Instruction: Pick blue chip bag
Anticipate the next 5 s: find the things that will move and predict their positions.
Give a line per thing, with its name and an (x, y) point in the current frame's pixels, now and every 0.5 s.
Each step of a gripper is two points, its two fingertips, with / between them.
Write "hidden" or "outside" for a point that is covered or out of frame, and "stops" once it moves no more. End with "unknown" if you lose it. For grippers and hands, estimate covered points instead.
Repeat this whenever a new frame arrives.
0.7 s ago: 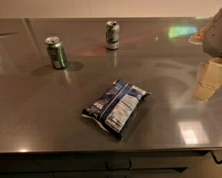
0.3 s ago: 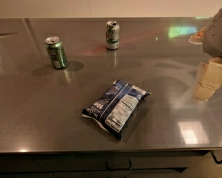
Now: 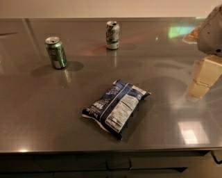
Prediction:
blue chip bag: (116, 107) (116, 107) (116, 107) (116, 107) (116, 107) (116, 107) (116, 107) (116, 108) (116, 108) (116, 104) (119, 89)
robot gripper: (183, 41)/(190, 100) (163, 43)/(176, 99) (144, 49)/(163, 102) (129, 57)/(152, 106) (120, 65)/(147, 111) (116, 71)/(143, 114) (113, 77)/(139, 117) (111, 84)/(133, 117) (112, 89)/(126, 111) (114, 87)/(123, 104) (119, 72)/(126, 89)

